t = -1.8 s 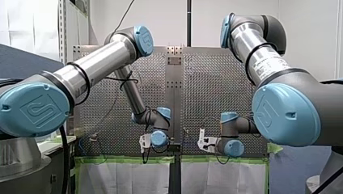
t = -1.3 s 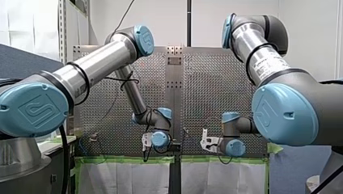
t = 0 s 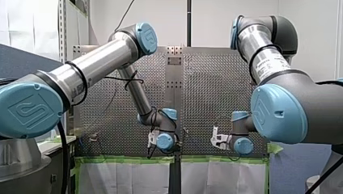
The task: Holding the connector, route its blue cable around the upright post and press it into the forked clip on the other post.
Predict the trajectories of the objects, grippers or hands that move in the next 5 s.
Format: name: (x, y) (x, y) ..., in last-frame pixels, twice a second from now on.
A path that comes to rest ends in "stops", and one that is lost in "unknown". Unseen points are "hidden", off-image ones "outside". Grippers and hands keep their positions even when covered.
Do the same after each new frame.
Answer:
thin blue cable: (160, 140) (161, 139) (162, 138) (162, 136) (161, 133) (161, 132) (161, 133) (161, 132) stops
robot's left gripper: (174, 139) (178, 135) (177, 134) (176, 135) (175, 130) (175, 131) (174, 135) (175, 131) (179, 129) stops
robot's right gripper: (225, 140) (228, 137) (230, 137) (231, 136) stops

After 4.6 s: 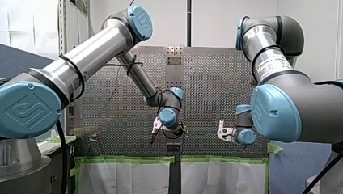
robot's left gripper: (180, 131) (181, 131) (179, 131) (177, 131) (176, 135) (177, 138) (181, 138) (184, 137) (182, 141) (179, 141) (180, 145)
robot's right gripper: (231, 134) (231, 134) (231, 135) (231, 142) (232, 144) (229, 138) (225, 138) (221, 137) (218, 136) stops

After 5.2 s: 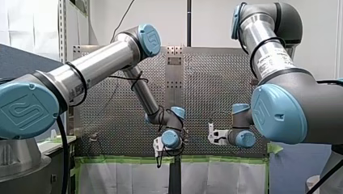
thin blue cable: (161, 135) (161, 134) (161, 133) (162, 131) (163, 129) (163, 127) stops
robot's left gripper: (180, 144) (178, 142) (176, 141) (177, 142) (179, 137) (181, 133) (179, 133) (179, 133) (179, 132) stops
robot's right gripper: (218, 135) (218, 135) (218, 135) (219, 134) (222, 132) (224, 131) (224, 133) (224, 132) (225, 132) (227, 132) (228, 130)

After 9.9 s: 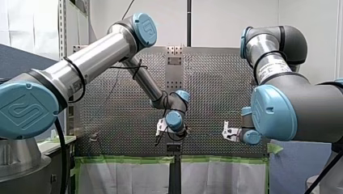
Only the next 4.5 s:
thin blue cable: (163, 125) (163, 125) (161, 120) (159, 116) (156, 111) (154, 108) (151, 107) (148, 109) (146, 113) (143, 118)
robot's left gripper: (183, 133) (183, 132) (180, 123) (176, 113) (173, 104) (168, 96) (162, 93) (156, 94) (151, 101) (143, 110)

